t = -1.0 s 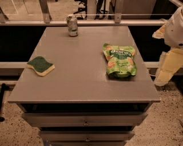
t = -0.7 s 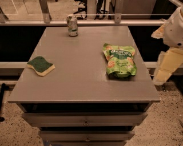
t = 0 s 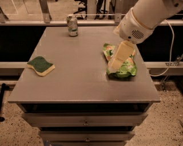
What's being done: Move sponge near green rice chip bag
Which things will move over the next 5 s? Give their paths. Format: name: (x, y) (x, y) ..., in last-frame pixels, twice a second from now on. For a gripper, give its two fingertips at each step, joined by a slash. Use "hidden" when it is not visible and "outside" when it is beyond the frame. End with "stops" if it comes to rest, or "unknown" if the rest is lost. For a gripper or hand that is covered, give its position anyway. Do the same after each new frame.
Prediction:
green and yellow sponge: (41, 66) (41, 66) (41, 66) (41, 66) (41, 66) (41, 66) (41, 66) (42, 65) (50, 56) (56, 51) (63, 46)
robot gripper with yellow fingers: (112, 70)/(114, 32) (100, 69)/(105, 32) (82, 70)/(89, 36) (61, 73)/(71, 42) (47, 76)/(58, 49) (37, 78)/(49, 54) (33, 79)/(46, 56) (38, 74)/(46, 60) (49, 64)/(54, 52) (55, 60)/(60, 48) (62, 56)/(66, 43)

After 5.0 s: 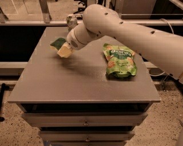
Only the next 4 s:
green and yellow sponge: (63, 46) (72, 42) (85, 36) (95, 36) (102, 39) (104, 42) (104, 43) stops
robot gripper with yellow fingers: (62, 56)/(66, 43) (71, 51)/(75, 39) (83, 45)/(87, 33) (93, 44)/(98, 33) (99, 46)/(104, 36) (101, 49)/(106, 38) (100, 50)/(107, 37) (99, 51)/(107, 34) (98, 52)/(108, 31)

